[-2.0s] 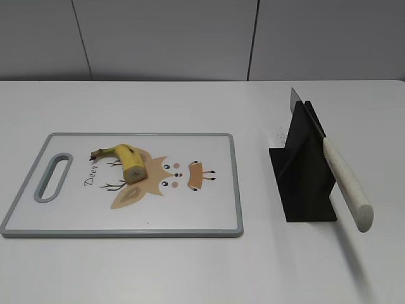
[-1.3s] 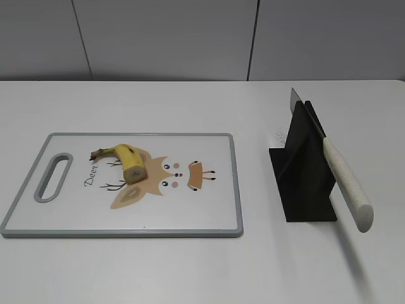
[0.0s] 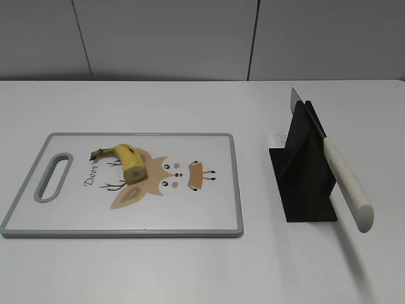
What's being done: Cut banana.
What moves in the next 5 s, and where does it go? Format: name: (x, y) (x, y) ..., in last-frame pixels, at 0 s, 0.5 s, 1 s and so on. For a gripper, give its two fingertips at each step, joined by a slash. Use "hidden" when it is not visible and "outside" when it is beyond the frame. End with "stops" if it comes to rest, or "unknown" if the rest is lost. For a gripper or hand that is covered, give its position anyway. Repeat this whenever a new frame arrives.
white-handled knife: (332, 158) (332, 158) (332, 158) (332, 158) (332, 158) (332, 159) (334, 159) (341, 157) (351, 134) (357, 93) (338, 55)
robot's right gripper: outside outside (380, 166)/outside (326, 190)/(373, 184) (321, 199)/(361, 192) (320, 200)/(353, 196) (332, 200)/(346, 198) (337, 194)/(351, 193) (348, 169)/(363, 168) (356, 119)/(371, 118) (346, 79)/(361, 78)

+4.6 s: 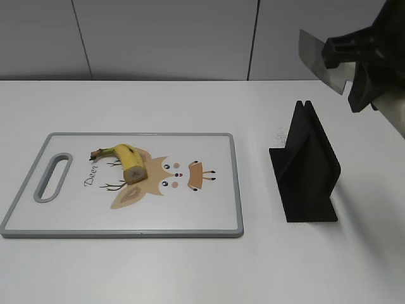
white-handled knife: (358, 84) (329, 48) (276, 23) (204, 52) (159, 77) (146, 98) (142, 109) (141, 114) (144, 125) (147, 137) (150, 143)
robot's left gripper: outside outside outside outside (15, 61)/(23, 99) (73, 86)/(74, 121) (83, 119)/(82, 137) (83, 123)/(83, 123) (91, 141)/(91, 141) (93, 153)/(93, 153) (95, 159)/(95, 159)
robot's right gripper: (355, 110)/(371, 109) (343, 66)/(358, 65) (294, 44)/(303, 38) (249, 66)/(250, 57) (214, 84)/(211, 76) (197, 102)/(195, 94) (194, 113)/(192, 105) (192, 116)/(189, 109) (191, 129)/(189, 122) (192, 133)/(190, 126) (194, 138)/(192, 131)

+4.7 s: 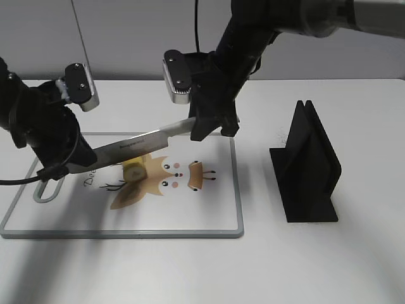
white-handled knife: (149, 142) (150, 144) (151, 145) (151, 146) (150, 146) (150, 145) (149, 141) (151, 140) (154, 143) (156, 146) (156, 152)
robot's left gripper: (95, 161)/(95, 161) (95, 159)/(95, 159) (100, 161)/(100, 161) (103, 171)/(103, 171) (104, 173)/(104, 173) (102, 164)/(103, 179) (101, 156)/(102, 164) (101, 151)/(101, 151) (103, 155)/(103, 155) (108, 164)/(108, 165) (106, 180)/(106, 180)
robot's right gripper: (195, 138)/(193, 131) (194, 136)/(192, 128) (196, 142)/(194, 135) (196, 142)/(194, 135) (196, 142)/(194, 135) (196, 142)/(194, 134) (196, 138)/(193, 131) (197, 136)/(194, 129) (202, 146)/(199, 139) (204, 151)/(202, 144) (201, 162)/(199, 155)

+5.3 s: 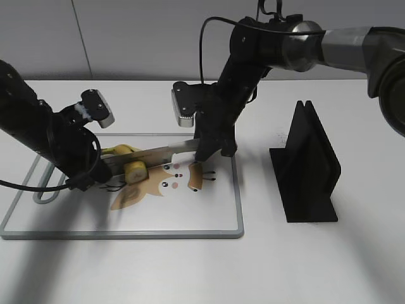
white-handled knife: (154, 156) (153, 159) (151, 156) (149, 134) (146, 111) (144, 90) (162, 50) (182, 8) (246, 32) (317, 65) (349, 96)
banana piece: (126, 161) (124, 167) (124, 173) (125, 174) stops
deer-print cutting board: (128, 186) (129, 195) (130, 202) stops
robot's left gripper: (106, 183)/(106, 184) (105, 192)/(106, 192) (102, 182)/(102, 182) (100, 164)/(100, 164) (93, 142)/(93, 142) (76, 121)/(76, 121) (40, 66)/(48, 108) outside outside outside outside
robot's right gripper: (200, 161)/(198, 155) (200, 164)/(197, 158) (199, 159)/(197, 153) (199, 142)/(196, 136) (200, 120)/(197, 114) (201, 92)/(198, 84) (216, 64)/(213, 56) (232, 25)/(232, 15) (264, 4)/outside (330, 80)/(344, 79) (371, 137)/(387, 137)

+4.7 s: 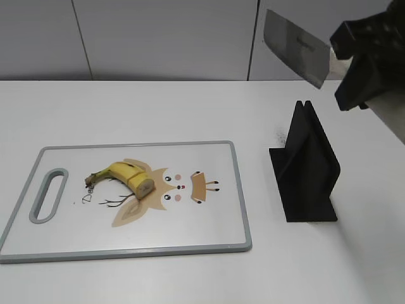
white-handled knife: (342, 77) (352, 106) (355, 127) (349, 130) (343, 143) (336, 154) (331, 160) stops
robot's right gripper: (341, 101)/(355, 101) (378, 152)/(394, 153) (355, 153)/(370, 155) (347, 150)/(361, 151) (339, 167)/(353, 167) (332, 170)/(355, 170) (309, 145)/(359, 140) (358, 158)/outside outside outside outside

